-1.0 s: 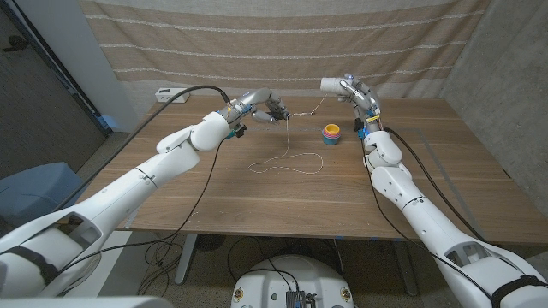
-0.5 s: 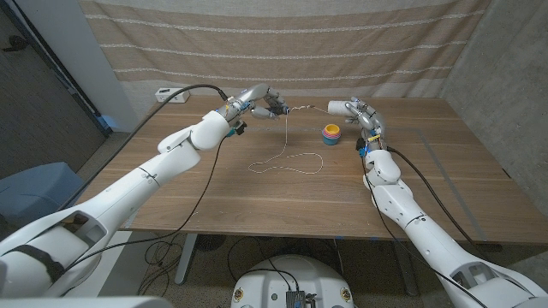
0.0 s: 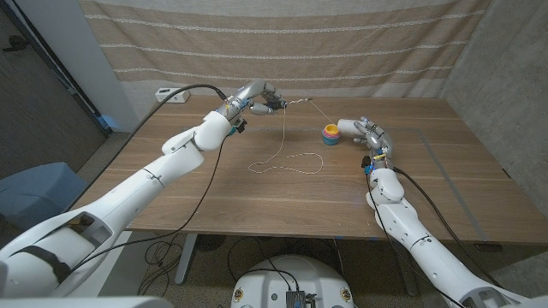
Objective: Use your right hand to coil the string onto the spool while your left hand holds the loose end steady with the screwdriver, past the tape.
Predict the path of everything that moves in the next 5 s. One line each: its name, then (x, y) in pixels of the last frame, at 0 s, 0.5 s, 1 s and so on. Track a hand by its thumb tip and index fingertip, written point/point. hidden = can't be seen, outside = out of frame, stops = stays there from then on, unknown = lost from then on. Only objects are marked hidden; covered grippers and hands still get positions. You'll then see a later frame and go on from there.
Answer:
white string spool: (350, 127) (355, 128) (348, 125) (344, 129) (340, 136) (337, 143) (334, 148) (332, 149) (329, 151) stops
dark-handled screwdriver: (283, 104) (280, 100) (279, 104) (278, 113) (278, 123) (277, 133) (276, 141) (275, 141) (272, 141) stops
white string: (289, 145) (289, 144) (289, 145) (289, 149) (289, 152) (289, 156) stops
left robot hand: (274, 112)/(285, 103) (271, 109)/(282, 99) (271, 113)/(280, 104) (270, 121)/(279, 113) (269, 130)/(278, 123) (268, 140)/(277, 132) (268, 147)/(277, 139) (270, 148)/(278, 139) (274, 147)/(278, 131) (282, 135)/(279, 112) (287, 114)/(279, 91)
right robot hand: (355, 123)/(360, 120) (359, 125)/(366, 119) (351, 123)/(356, 113) (344, 128)/(348, 115) (339, 135)/(343, 121) (334, 142)/(339, 126) (330, 147)/(335, 131) (330, 148)/(334, 132) (328, 146)/(333, 131) (328, 140)/(337, 126) (333, 129)/(344, 118)

